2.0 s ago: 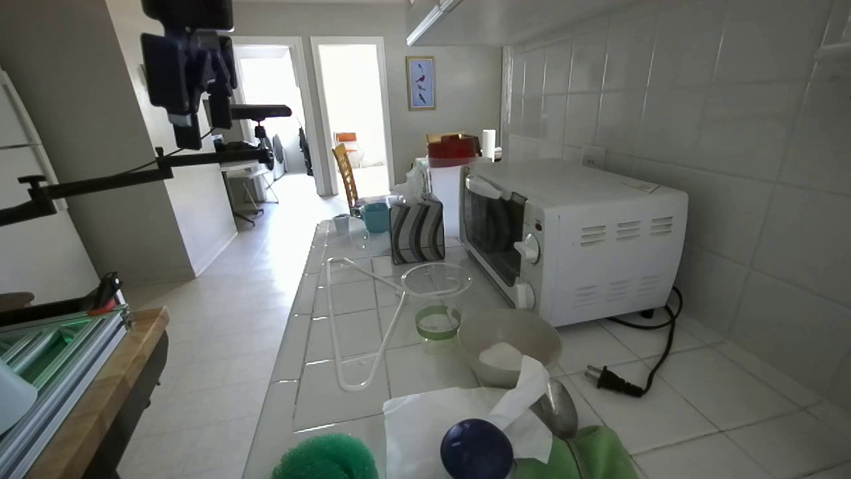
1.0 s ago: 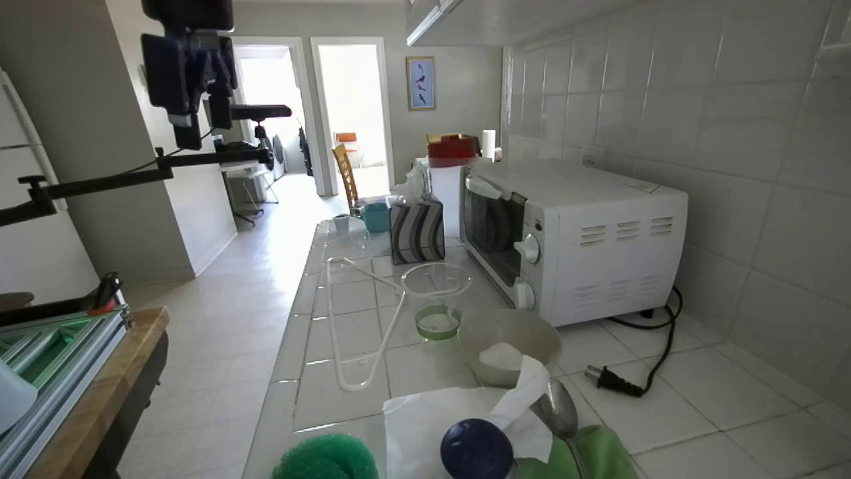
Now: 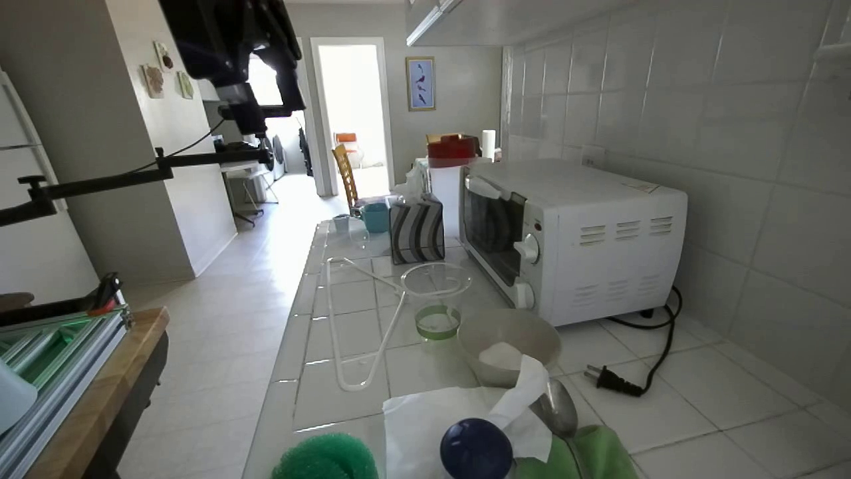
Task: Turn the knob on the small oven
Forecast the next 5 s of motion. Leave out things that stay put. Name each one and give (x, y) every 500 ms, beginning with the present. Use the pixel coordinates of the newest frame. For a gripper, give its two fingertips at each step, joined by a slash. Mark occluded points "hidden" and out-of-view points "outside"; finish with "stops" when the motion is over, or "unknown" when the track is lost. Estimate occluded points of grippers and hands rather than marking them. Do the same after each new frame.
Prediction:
gripper: (258, 134)/(296, 114) (267, 131)/(302, 111) (327, 131)/(359, 106) (401, 158)/(408, 135) (497, 158)/(469, 146) (500, 161)/(472, 148) (514, 146)/(480, 139) (534, 153)/(488, 150) (572, 175)/(505, 185) (618, 163)/(539, 187) (604, 172)/(533, 196)

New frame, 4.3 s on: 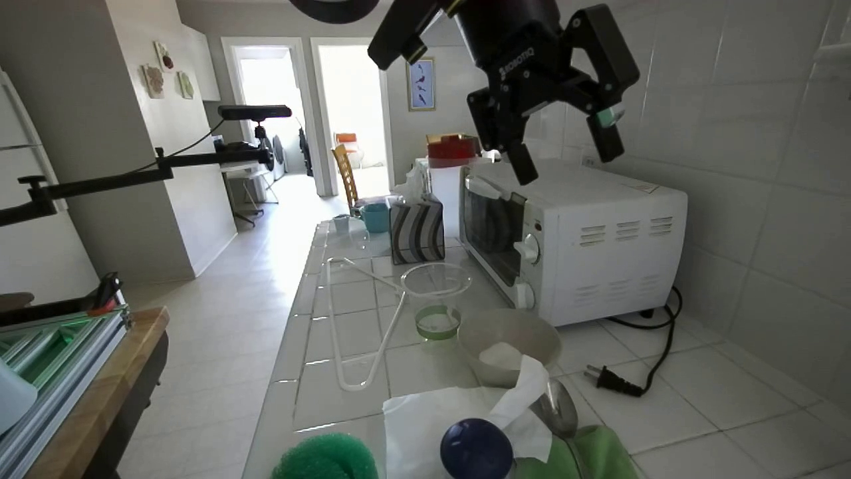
gripper: (614, 161)/(534, 184) (609, 170)/(536, 193) (598, 172)/(529, 196) (576, 180)/(513, 203) (570, 191)/(511, 212) (563, 196)/(506, 216) (557, 205)/(500, 225) (556, 212)/(501, 234) (549, 217)/(500, 238) (542, 229)/(500, 246) (550, 229)/(509, 247)

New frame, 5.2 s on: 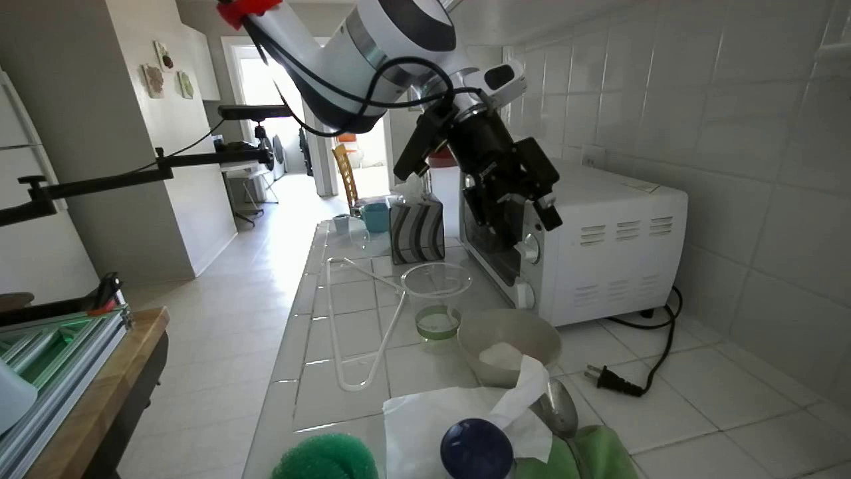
white oven knob: (528, 249) (529, 249) (529, 249) (531, 249) (536, 249) (539, 250) (545, 252) stops
gripper: (555, 228)/(514, 247) (550, 230)/(510, 247) (551, 233)/(511, 250) (557, 237)/(518, 253) (552, 245)/(526, 255) (549, 248)/(528, 256) (541, 250)/(534, 253) stops

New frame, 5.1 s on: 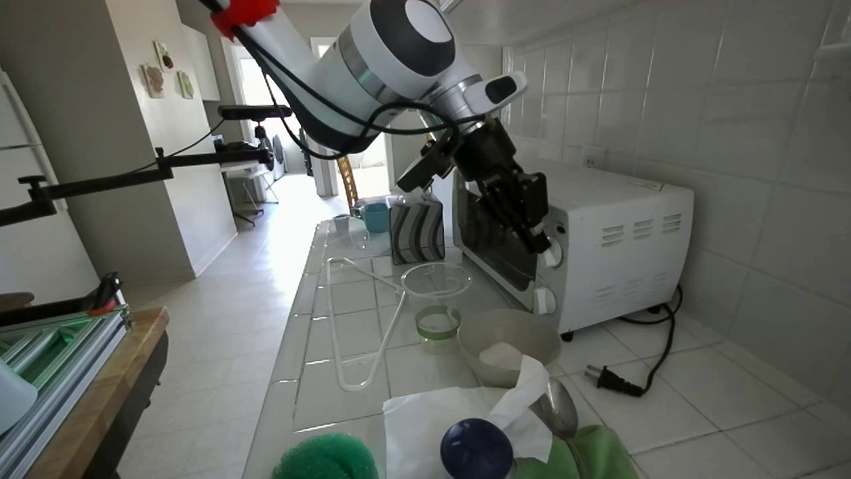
gripper: (544, 250)/(537, 251) (544, 249)/(536, 251) (541, 250)/(532, 252) (542, 251)/(533, 253) (551, 253)/(542, 256) (553, 252)/(543, 256) (552, 252)/(543, 255) (552, 250)/(543, 253) (553, 242)/(530, 250) (559, 233)/(511, 250) (548, 252)/(513, 262)

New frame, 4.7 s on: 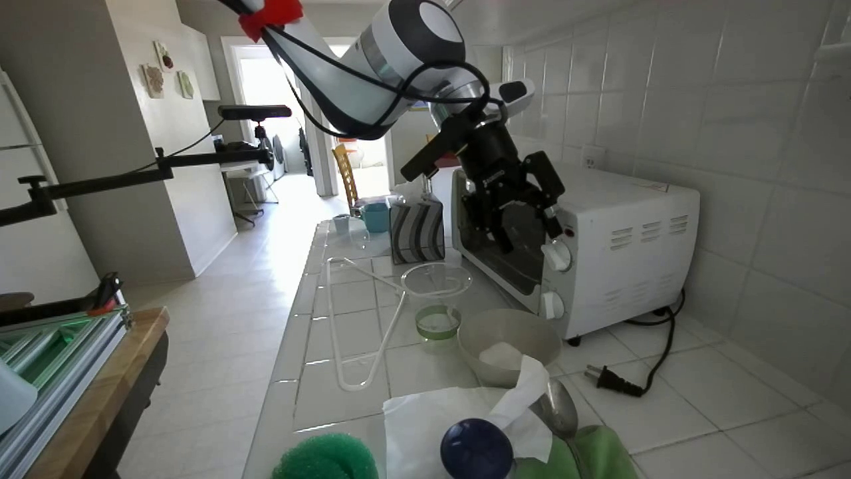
gripper: (557, 236)/(511, 253) (546, 254)/(514, 264) (549, 253)/(512, 265) (552, 249)/(520, 260) (555, 245)/(520, 256) (551, 247)/(521, 257) (542, 255)/(532, 258) (537, 269)/(531, 270) (542, 260)/(509, 270) (538, 226)/(494, 239) (505, 211)/(467, 216)

